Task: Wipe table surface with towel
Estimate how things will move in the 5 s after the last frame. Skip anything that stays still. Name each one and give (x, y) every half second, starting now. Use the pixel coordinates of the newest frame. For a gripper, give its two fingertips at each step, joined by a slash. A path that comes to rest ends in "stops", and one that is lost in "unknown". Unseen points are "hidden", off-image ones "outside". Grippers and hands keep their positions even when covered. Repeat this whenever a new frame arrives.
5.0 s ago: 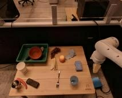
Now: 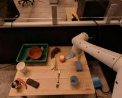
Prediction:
robot's right gripper: (78, 60)/(71, 50) (77, 59)/(70, 49) (76, 58)/(69, 49) (75, 58)/(67, 49) (74, 57)/(67, 49) (74, 57)/(66, 48) (74, 56)/(66, 48) (74, 56)/(66, 48) (73, 56)/(65, 49) (73, 57)/(65, 50) (73, 57)/(65, 51)

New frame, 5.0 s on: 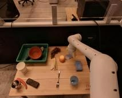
grey-blue towel: (71, 55) (70, 55) (70, 55) (70, 56) (69, 56) (69, 57) (69, 57) (68, 57) (68, 58) (68, 58) (67, 58)
robot's right gripper: (73, 57)/(65, 51) (73, 58)/(64, 52) (73, 58)/(64, 53) (70, 57)/(67, 55) (69, 58)/(68, 57) (68, 59)/(67, 58) (68, 60)/(67, 59) (67, 61)/(66, 60) (66, 62)/(65, 61) (65, 63)/(63, 62) (66, 64)/(61, 62)

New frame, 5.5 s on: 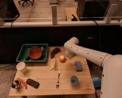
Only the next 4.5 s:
robot's right gripper: (74, 60)/(63, 56) (74, 58)/(64, 53) (74, 58)/(65, 53) (73, 57)/(64, 52) (73, 58)/(66, 53) (70, 56)/(68, 55) (69, 56)/(69, 56) (70, 57)/(68, 56) (73, 56)/(65, 52) (74, 56)/(65, 50)

